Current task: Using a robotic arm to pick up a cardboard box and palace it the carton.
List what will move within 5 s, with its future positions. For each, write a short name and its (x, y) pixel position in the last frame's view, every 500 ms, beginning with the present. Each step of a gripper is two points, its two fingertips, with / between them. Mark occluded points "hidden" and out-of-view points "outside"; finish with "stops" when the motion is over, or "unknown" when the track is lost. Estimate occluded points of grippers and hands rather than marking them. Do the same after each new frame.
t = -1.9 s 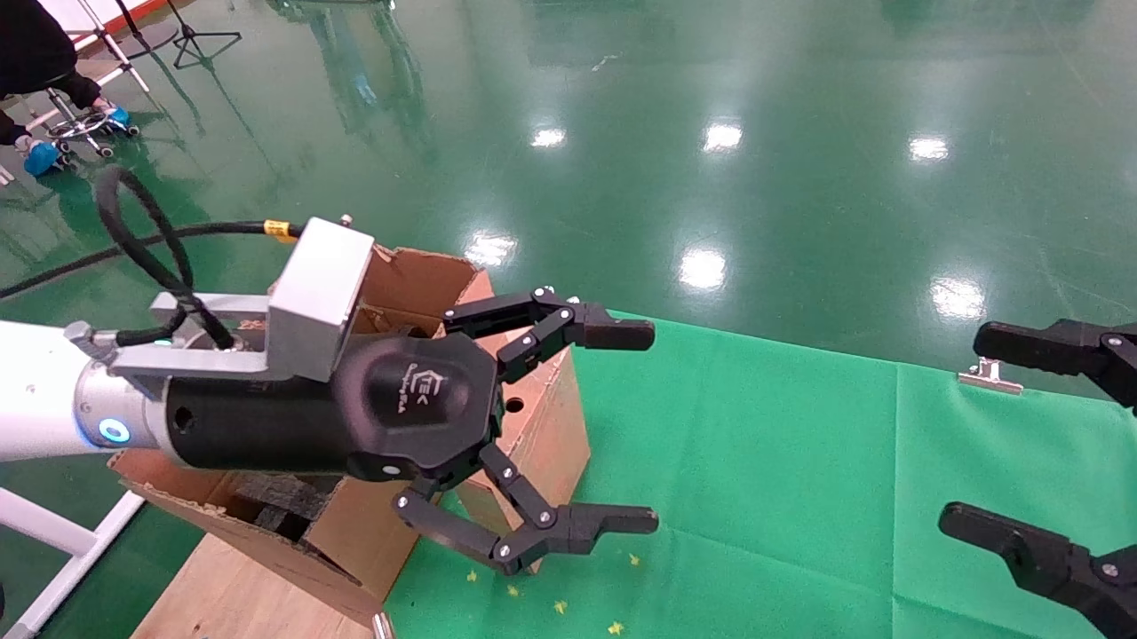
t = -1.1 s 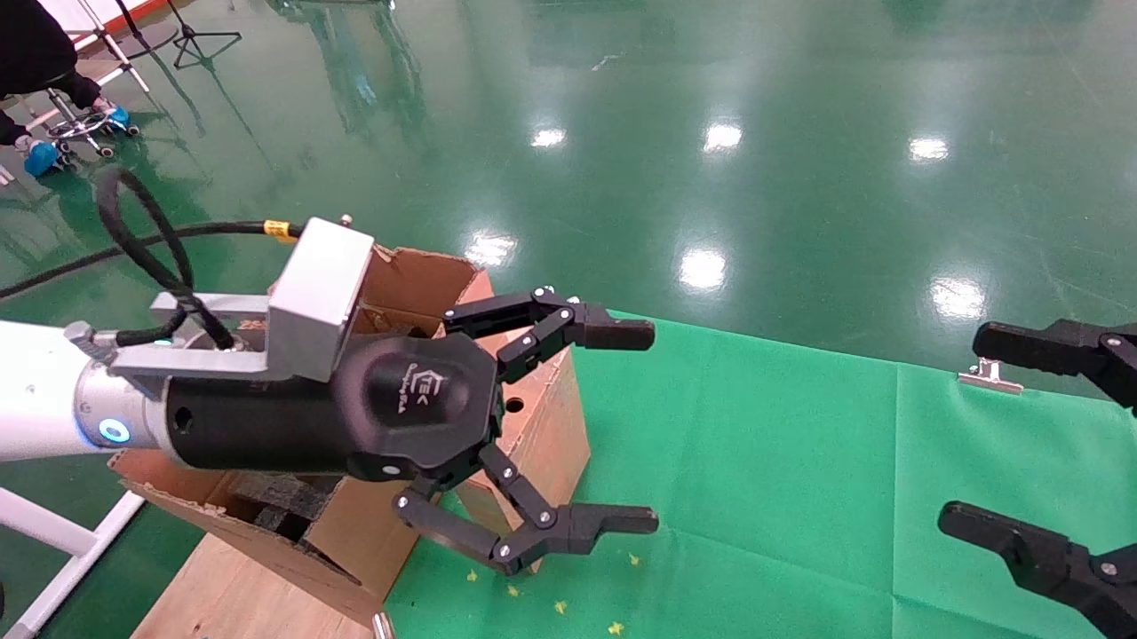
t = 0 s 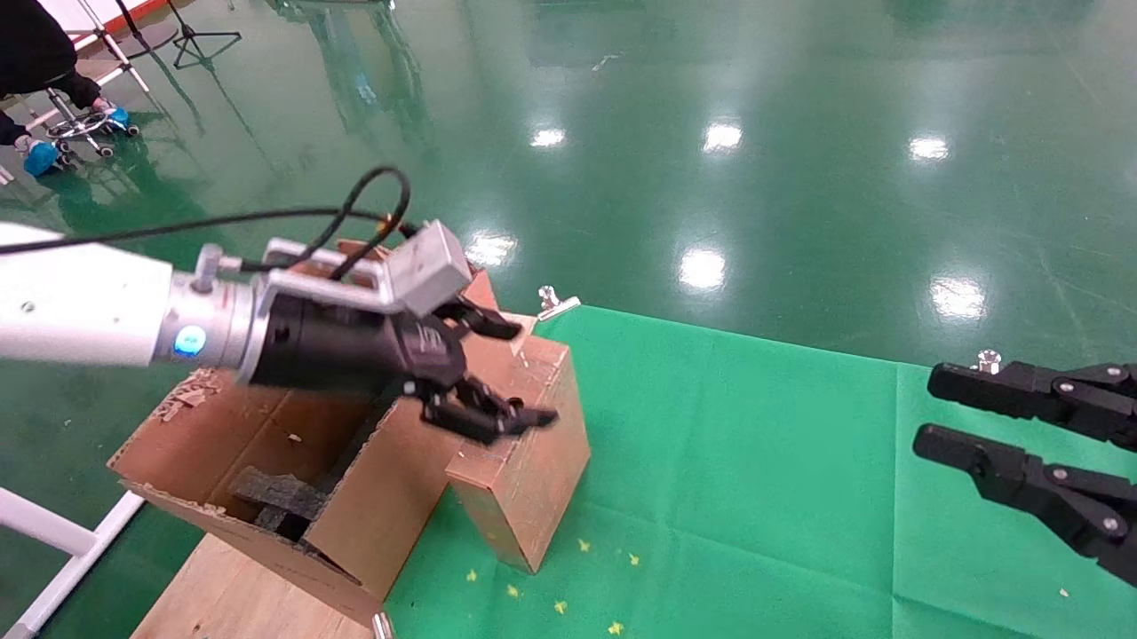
small brown cardboard box: (519, 453) (519, 453) (519, 453) (519, 453) (519, 453) (479, 388) (413, 281) (302, 215) (254, 348) (250, 378) (267, 397)
robot's left gripper: (560, 428)/(542, 350) (555, 386)/(517, 334) (562, 429)/(523, 378) (552, 435)/(514, 383) (555, 434)/(519, 386) (551, 418)/(527, 387) (527, 309)/(513, 292) (374, 188)/(358, 171) (276, 283)/(262, 272) (256, 330)/(242, 320) (274, 369)/(262, 361)
robot's right gripper: (1112, 505)/(1128, 421) (1106, 468)/(1110, 448) (1106, 462)/(1108, 454) (1107, 462)/(1109, 453) (1107, 477)/(1114, 440) (1121, 523)/outside outside outside stops

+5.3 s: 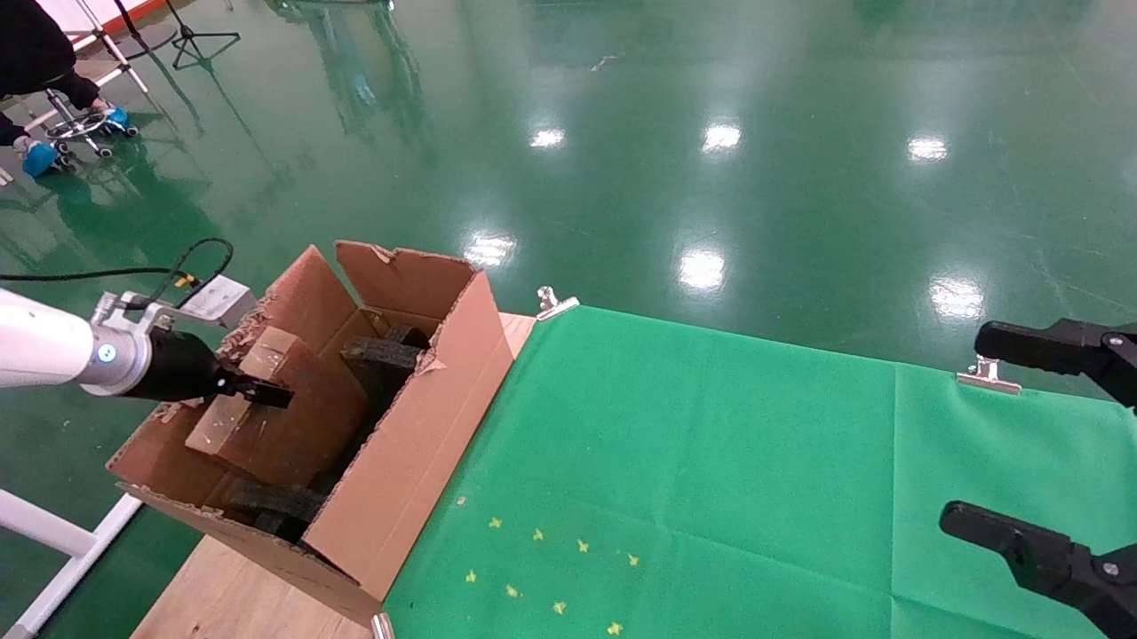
small brown cardboard box: (277, 408) (279, 412) (328, 442) (348, 454) (348, 454) (348, 454) (348, 454) (348, 454) hidden hidden hidden
robot's left gripper: (283, 386)/(271, 379) (284, 391)/(271, 383) (294, 371)/(270, 356) (304, 288)/(267, 256) (333, 278)/(292, 239) (427, 274)/(392, 227) (524, 299)/(497, 237) (609, 382)/(593, 282) (649, 520)/(651, 358) (649, 520)/(651, 358) (648, 508)/(648, 352)

